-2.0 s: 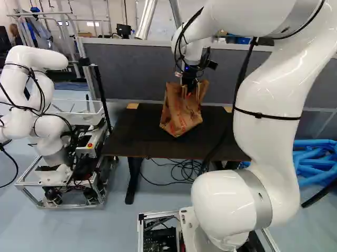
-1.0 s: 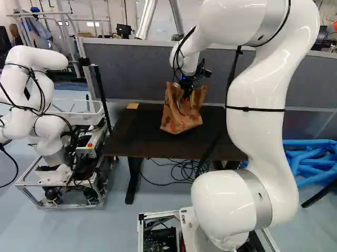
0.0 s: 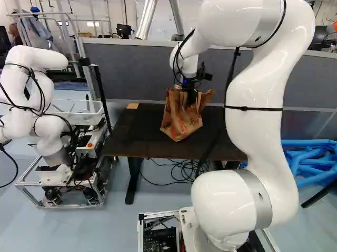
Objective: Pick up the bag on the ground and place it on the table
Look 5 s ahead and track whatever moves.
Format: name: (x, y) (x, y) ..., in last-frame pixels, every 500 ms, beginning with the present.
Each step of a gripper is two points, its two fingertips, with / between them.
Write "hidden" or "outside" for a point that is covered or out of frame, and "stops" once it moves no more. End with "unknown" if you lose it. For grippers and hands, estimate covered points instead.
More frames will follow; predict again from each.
robot's right gripper: (186, 109)/(188, 110) (181, 105)/(194, 112) (180, 103)/(195, 112) (179, 102)/(195, 111) (179, 98)/(195, 106) (180, 95)/(197, 103) (182, 92)/(200, 100) (183, 87)/(202, 95) (184, 80)/(204, 89) (185, 76)/(204, 86) (185, 76)/(204, 86)

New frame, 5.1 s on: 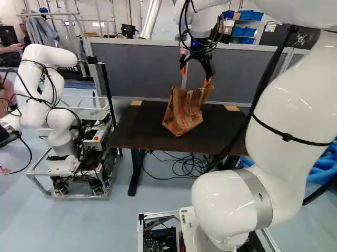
brown paper bag: (185, 110) (191, 102) (185, 97) (181, 93) (179, 91) stops
robot's right gripper: (185, 76)/(204, 86) (185, 76)/(204, 86) (185, 76)/(204, 86) (185, 76)/(204, 86) (185, 76)/(204, 86) (185, 76)/(204, 86) (184, 77)/(204, 87) (182, 79)/(202, 89) (179, 83)/(199, 93) (176, 87)/(196, 98) (174, 93)/(194, 102)

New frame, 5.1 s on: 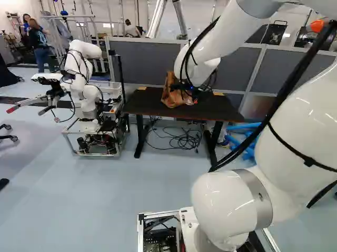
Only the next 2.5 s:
robot's right gripper: (173, 94)/(193, 103) (172, 101)/(193, 106) (172, 106)/(194, 109) (173, 109)/(195, 111) (174, 112)/(197, 112) (174, 113)/(197, 112)

